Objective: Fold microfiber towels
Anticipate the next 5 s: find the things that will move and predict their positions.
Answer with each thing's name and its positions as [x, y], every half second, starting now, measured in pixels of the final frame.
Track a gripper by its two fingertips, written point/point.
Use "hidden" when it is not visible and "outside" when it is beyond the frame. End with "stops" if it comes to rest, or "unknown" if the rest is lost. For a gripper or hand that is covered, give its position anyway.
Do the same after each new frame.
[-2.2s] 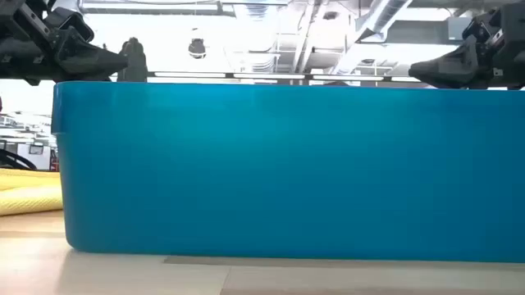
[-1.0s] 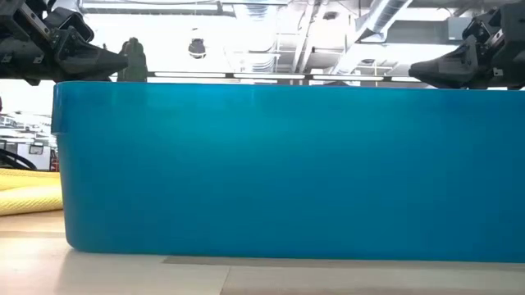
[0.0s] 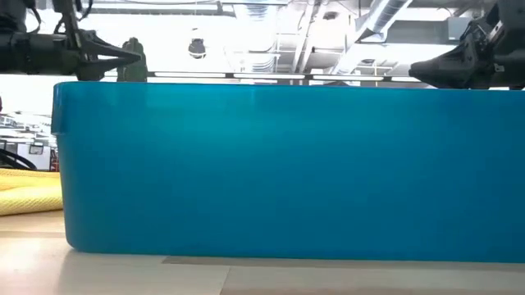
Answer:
left gripper: [141, 55]/[141, 58] [137, 50]/[135, 52] [132, 44]/[129, 46] [142, 55]/[135, 57] [207, 129]/[189, 131] [213, 121]/[199, 123] [219, 113]/[209, 114] [225, 105]/[220, 106] [233, 94]/[229, 95] [241, 84]/[238, 84] [244, 84]/[240, 84]
right gripper: [410, 66]/[409, 73] [410, 66]/[408, 74] [410, 66]/[408, 74] [409, 66]/[408, 75] [409, 66]/[408, 75] [410, 62]/[408, 71] [411, 58]/[408, 67] [412, 54]/[408, 63] [354, 56]/[355, 65] [295, 57]/[303, 66] [281, 72]/[288, 82]

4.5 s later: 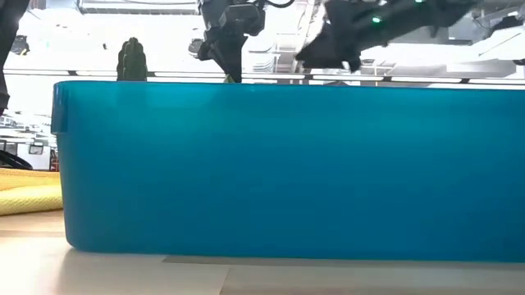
left gripper: [241, 84]/[238, 84] [244, 84]/[240, 84] [246, 84]/[243, 84] [248, 84]/[244, 84] [248, 84]/[244, 84] [245, 81]/[240, 82] [226, 108]/[209, 108] [234, 131]/[210, 131] [237, 148]/[218, 148] [237, 164]/[227, 164] [224, 149]/[219, 149]
right gripper: [295, 57]/[303, 66] [281, 72]/[288, 82] [266, 87]/[274, 98] [256, 98]/[263, 107] [258, 100]/[261, 105] [264, 107]/[267, 111] [270, 120]/[273, 124] [271, 125]/[275, 128] [272, 125]/[275, 129] [272, 125]/[275, 129] [277, 115]/[281, 119]

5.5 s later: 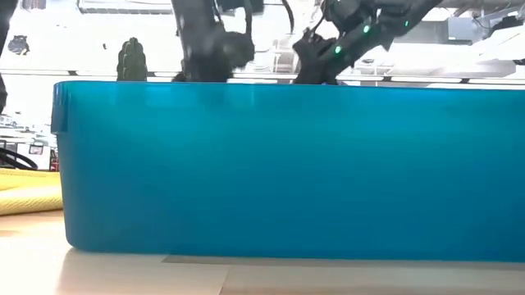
green microfiber towel: hidden hidden [276, 95] [307, 116] [307, 112] [299, 107] [290, 105] [296, 108] [302, 110] [306, 113] [326, 125]
left gripper: [208, 125]/[203, 125] [195, 66]/[191, 66] [184, 37]/[181, 37] [199, 54]/[195, 56] [236, 72]/[232, 78] [266, 93]/[259, 98] [258, 105]/[253, 108] [259, 106]/[250, 109] [261, 106]/[248, 110] [292, 82]/[279, 88] [295, 78]/[280, 83]
right gripper: [287, 98]/[290, 102] [304, 43]/[307, 46] [313, 23]/[316, 26] [313, 41]/[316, 44] [312, 35]/[315, 37] [306, 25]/[309, 28] [305, 23]/[308, 26] [306, 28]/[310, 31] [307, 33]/[311, 35] [308, 36]/[311, 38] [334, 58]/[338, 59]

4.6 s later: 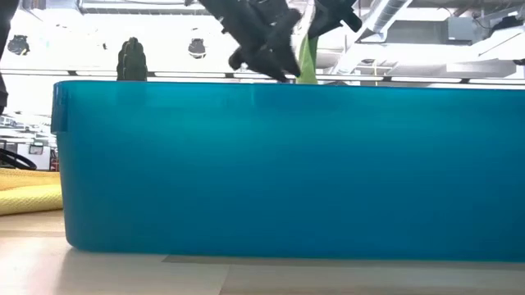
green microfiber towel: [307, 113] [331, 128] [328, 137] hidden hidden hidden hidden hidden hidden hidden hidden
left gripper: [299, 75]/[286, 82] [294, 79]/[279, 83] [321, 86]/[302, 96] [336, 102]/[318, 111] [330, 116]/[319, 122] [294, 99]/[289, 102] [247, 46]/[244, 49] [263, 66]/[258, 70] [306, 87]/[301, 90] [320, 89]/[311, 96] [318, 102]/[302, 113]
right gripper: [308, 36]/[311, 39] [340, 63]/[345, 64] [334, 74]/[337, 75] [327, 86]/[331, 88] [321, 94]/[327, 96] [347, 93]/[354, 94] [346, 110]/[356, 110] [326, 131]/[341, 131] [325, 136]/[341, 136] stops

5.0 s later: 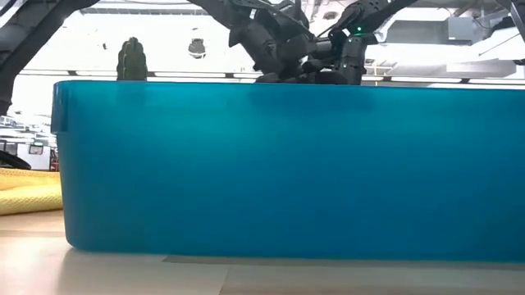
left gripper: [318, 102]/[302, 113] [308, 113]/[295, 118] [312, 113]/[302, 118] [310, 118]/[297, 123] [311, 117]/[299, 122] [311, 115]/[301, 122] [313, 113]/[305, 119] [316, 98]/[310, 102] [313, 97]/[305, 103] [299, 131]/[289, 134] [240, 151]/[231, 151]
right gripper: [326, 136]/[341, 136] [326, 136]/[340, 136] [326, 134]/[336, 134] [328, 131]/[334, 131] [329, 126]/[334, 126] [329, 122]/[335, 122] [332, 118]/[337, 118] [333, 113]/[337, 113] [332, 110]/[336, 110] stops

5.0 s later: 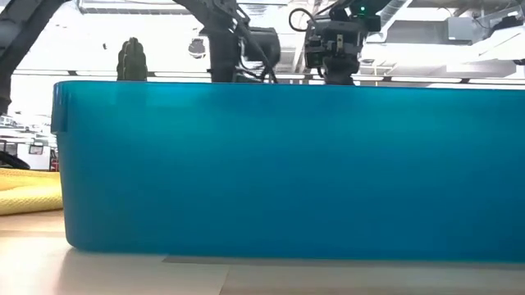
green microfiber towel: hidden hidden hidden [289, 130] [285, 125] [285, 126] [284, 127] [281, 126] [274, 119] [268, 109] [262, 98]
left gripper: [240, 151]/[231, 151] [225, 107]/[218, 108] [210, 62]/[205, 66] [209, 38]/[205, 42] [250, 93]/[244, 98] [242, 112]/[233, 119] [232, 136]/[224, 142] [221, 154]/[216, 157] [213, 135]/[209, 137] [213, 103]/[209, 105] [213, 71]/[210, 73]
right gripper: [333, 108]/[338, 108] [317, 96]/[322, 96] [301, 83]/[305, 84] [288, 71]/[292, 72] [287, 66]/[291, 67] [287, 67]/[291, 68] [286, 67]/[290, 69] [285, 65]/[289, 67] [287, 58]/[291, 60] [290, 51]/[293, 53] [293, 44]/[296, 46]

